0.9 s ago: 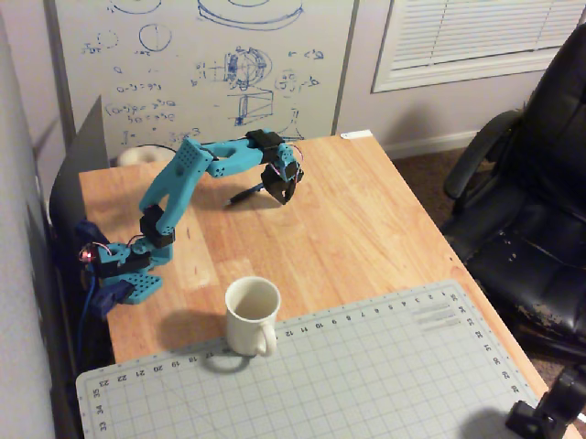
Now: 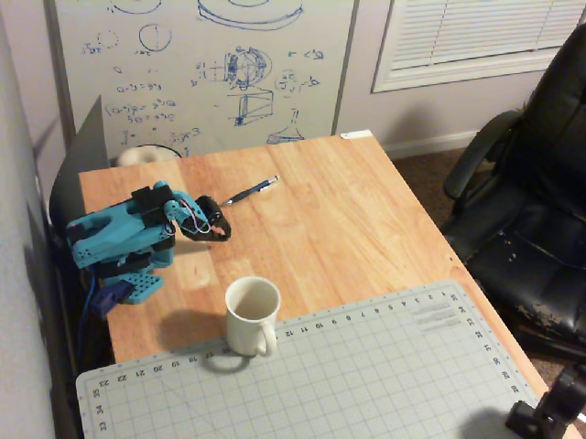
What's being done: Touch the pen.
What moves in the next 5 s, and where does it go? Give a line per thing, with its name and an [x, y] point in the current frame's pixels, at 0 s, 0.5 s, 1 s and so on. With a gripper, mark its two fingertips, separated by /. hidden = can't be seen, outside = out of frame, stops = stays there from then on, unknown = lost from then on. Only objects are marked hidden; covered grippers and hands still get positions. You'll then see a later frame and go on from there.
gripper: [226, 241]/[229, 236] [226, 241]/[229, 236] [229, 234]/[232, 229] [235, 217]/[238, 212] [242, 200]/[245, 195] [251, 189]/[254, 185] [247, 188]/[251, 185] [235, 192]/[238, 189] [234, 195]/[237, 192] [233, 198]/[236, 195] [233, 200]/[235, 198]

